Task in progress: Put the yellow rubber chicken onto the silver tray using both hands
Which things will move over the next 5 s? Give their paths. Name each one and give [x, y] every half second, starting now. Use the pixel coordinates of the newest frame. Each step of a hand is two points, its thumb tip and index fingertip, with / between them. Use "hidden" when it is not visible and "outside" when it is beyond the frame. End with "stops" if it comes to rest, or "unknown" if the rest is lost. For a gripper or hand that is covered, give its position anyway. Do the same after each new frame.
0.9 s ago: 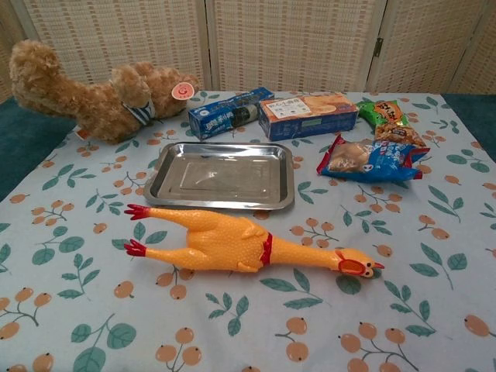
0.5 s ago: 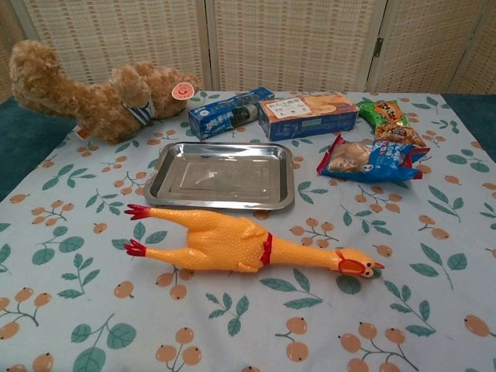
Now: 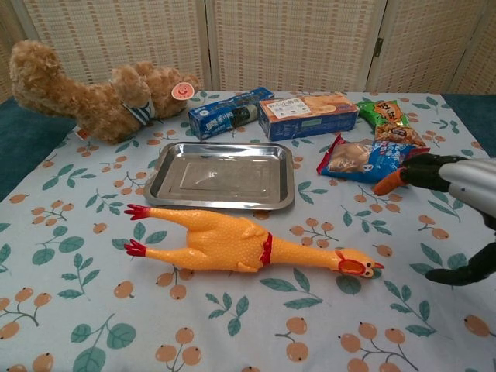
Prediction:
yellow rubber chicken: [242, 245] [242, 245] [242, 245] [225, 247] [203, 204] [160, 182] [142, 183] [123, 183] [111, 185] [115, 182] [126, 195]
right robot hand: [426, 275]/[375, 192] [308, 275]/[288, 226] [306, 281]/[296, 245] [291, 259]/[295, 241] [273, 219]/[279, 198] [235, 199]/[243, 177] [218, 197]/[226, 175] [199, 195]/[208, 173] [190, 191]/[200, 170] [196, 187]/[206, 166] [202, 184]/[210, 164]
left robot hand: outside outside outside outside outside [11, 226]/[71, 136] [58, 224]/[112, 142] [92, 212]/[134, 149] [103, 200]/[120, 153] [101, 198]/[123, 151] [96, 222]/[135, 162]

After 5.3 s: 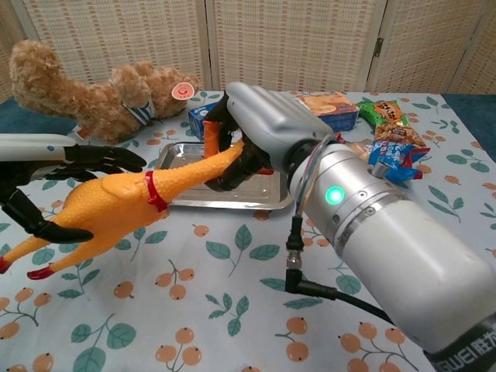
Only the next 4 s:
yellow rubber chicken: [132, 203] [130, 181] [129, 171] [150, 166] [176, 161] [208, 149] [212, 167] [242, 154] [240, 155]
right robot hand: [205, 183]/[212, 162] [207, 177]/[215, 157] [206, 177]/[217, 157] [222, 169]/[232, 149] [242, 158]/[251, 139] [261, 150]/[267, 133] [264, 174]/[263, 146] [278, 174]/[275, 106] [330, 170]/[314, 72]
left robot hand: [92, 236]/[143, 169] [104, 194]/[126, 151] [103, 185]/[125, 144] [70, 174]/[100, 120] [28, 161]/[67, 92] [0, 170]/[34, 110] [0, 179]/[38, 118] [3, 186]/[40, 123] outside

